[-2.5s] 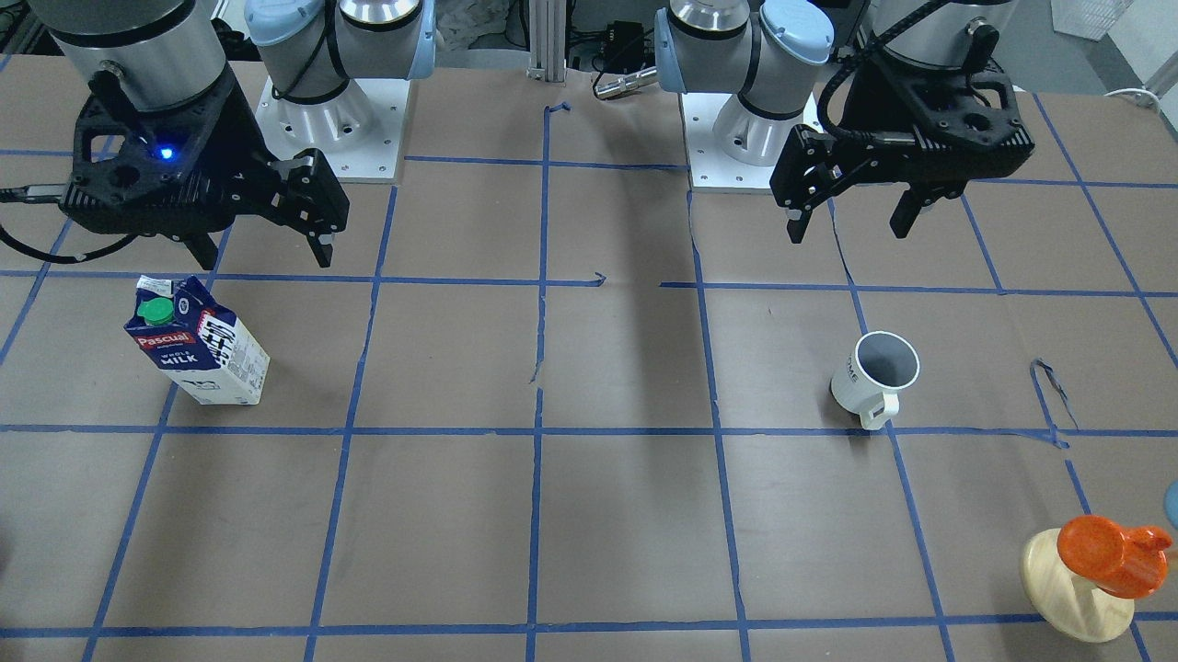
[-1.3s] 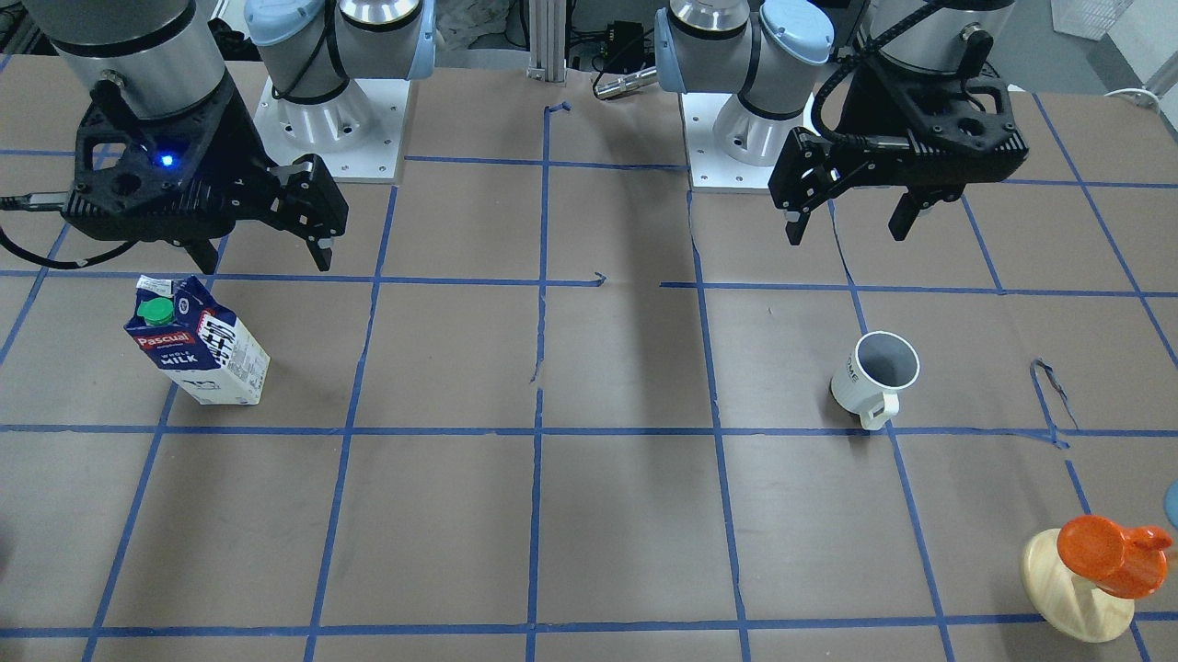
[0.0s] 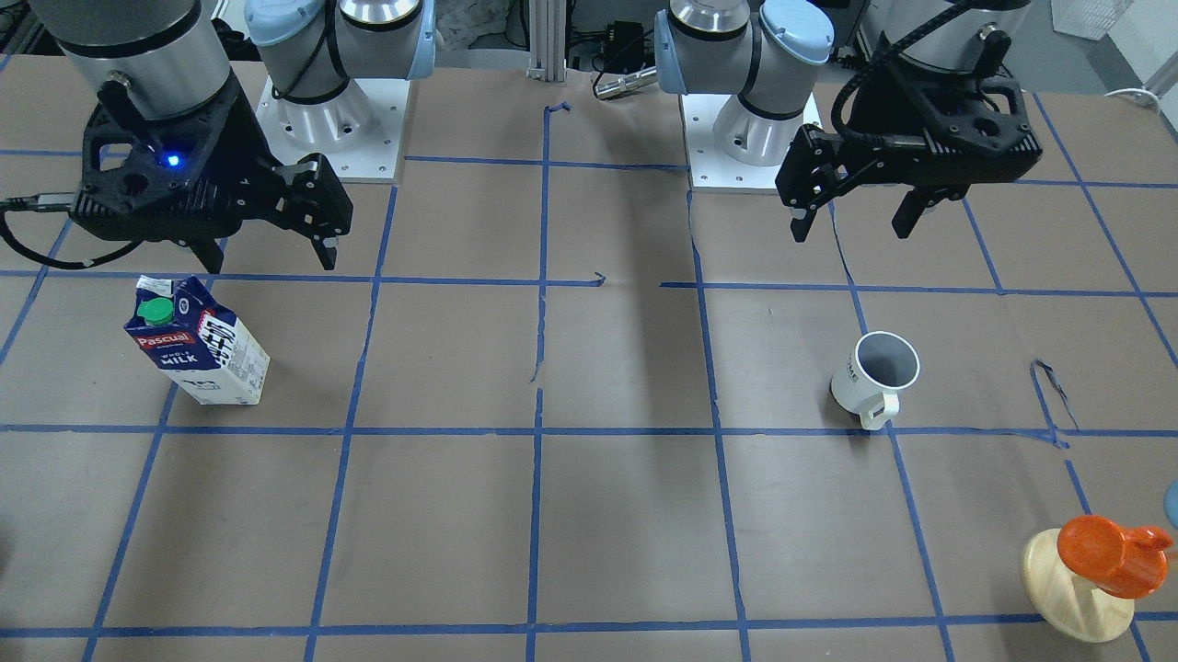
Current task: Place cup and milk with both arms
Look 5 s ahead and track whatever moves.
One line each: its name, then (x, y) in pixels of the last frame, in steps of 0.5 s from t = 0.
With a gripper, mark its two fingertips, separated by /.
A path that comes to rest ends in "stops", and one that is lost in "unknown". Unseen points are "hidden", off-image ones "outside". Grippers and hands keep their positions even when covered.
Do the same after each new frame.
white mug: (874, 377) (874, 377) (874, 377) (874, 377) (874, 377) (832, 380) (769, 385) (701, 376) (627, 342) (576, 318) (566, 311)
robot's left gripper: (894, 234)/(796, 241) (903, 232)/(810, 240) (916, 286)/(839, 291) (898, 333)/(832, 335) (876, 336)/(823, 337) (855, 350)/(848, 350) (798, 367)/(794, 367) (650, 351)/(645, 351) (572, 306)/(567, 306) (555, 290)/(551, 290) (537, 278)/(532, 280)

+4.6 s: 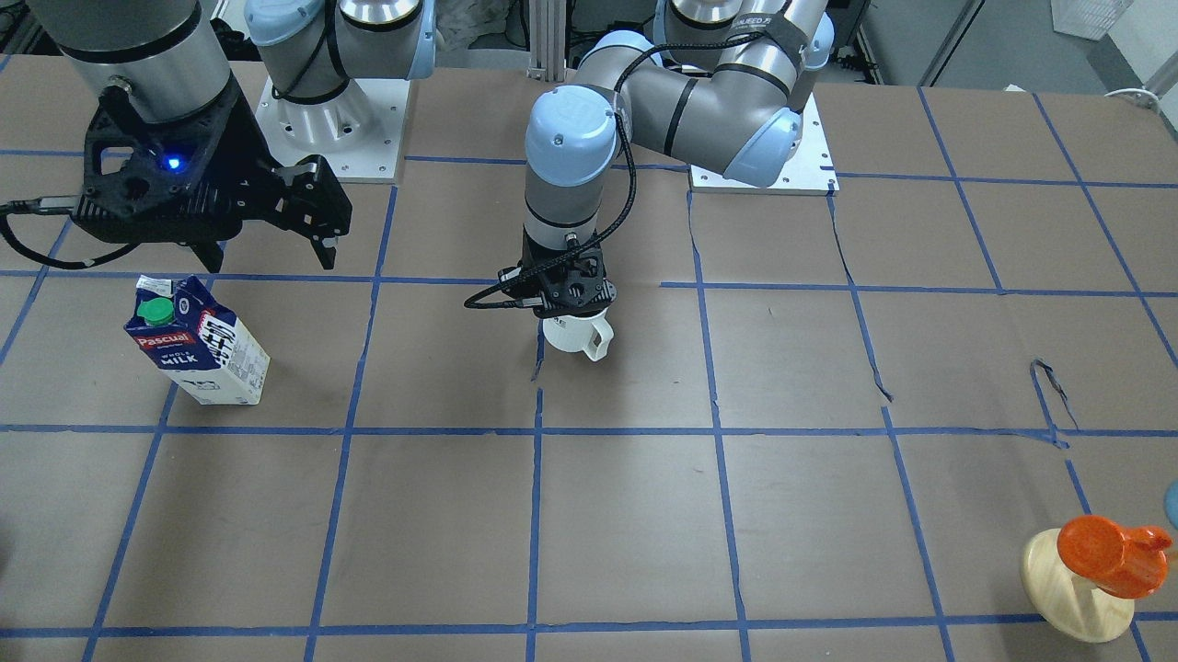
white mug: (574, 316) (563, 310) (552, 304) stops
blue and white milk carton: (199, 342) (199, 342) (199, 342) (199, 342) (199, 342) (199, 342) (199, 342) (196, 344) (193, 346) (227, 343) (329, 330)
robot's left gripper: (550, 286)/(545, 287) (535, 279)/(528, 281) (571, 287)/(530, 297) (713, 293)/(649, 303) (850, 262)/(767, 261) (863, 256)/(768, 251) (858, 263)/(762, 258) stops
robot's right gripper: (324, 273)/(227, 277) (324, 275)/(227, 279) (318, 279)/(221, 282) (230, 291)/(139, 290) (188, 287)/(110, 287) (197, 284)/(129, 282) (218, 298)/(158, 296) (226, 305)/(173, 304) (214, 304)/(185, 304) (230, 304)/(199, 306) (350, 278)/(320, 282)

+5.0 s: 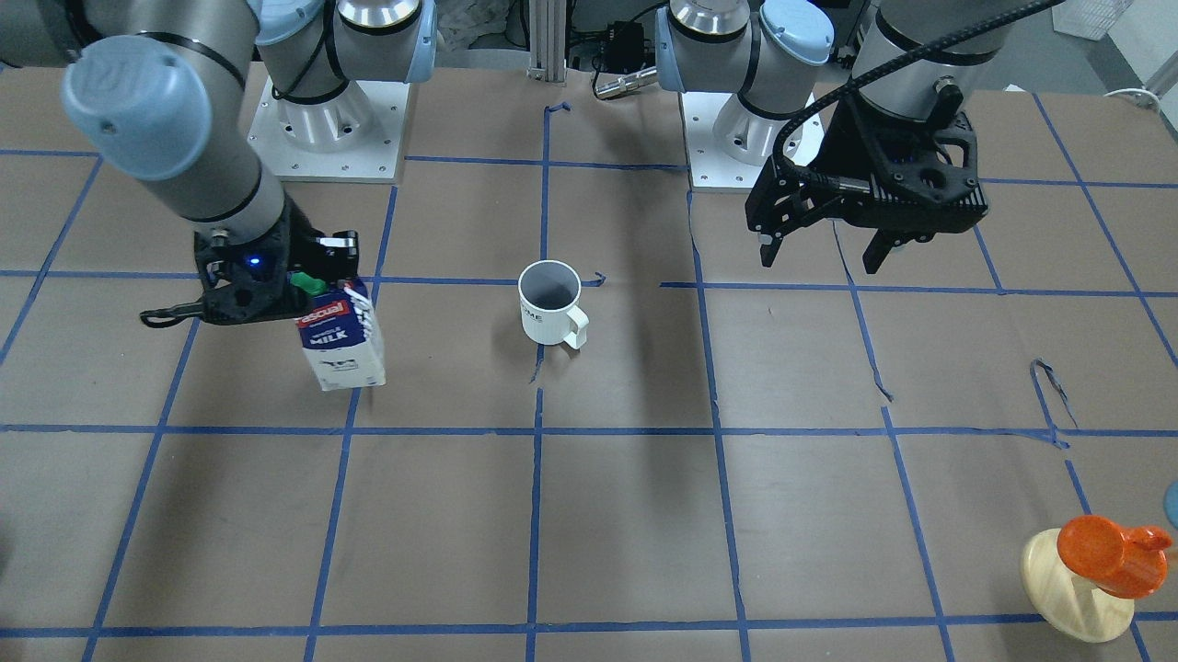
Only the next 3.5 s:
blue and white milk carton: (339, 329) (410, 309) (484, 288) stops
robot's right gripper: (362, 275)/(332, 279) (478, 243)/(449, 243) (501, 240)/(473, 240) (501, 238)/(471, 238) (499, 243)/(433, 242) (439, 226)/(349, 218) (380, 222)/(282, 211) (352, 235)/(251, 237)

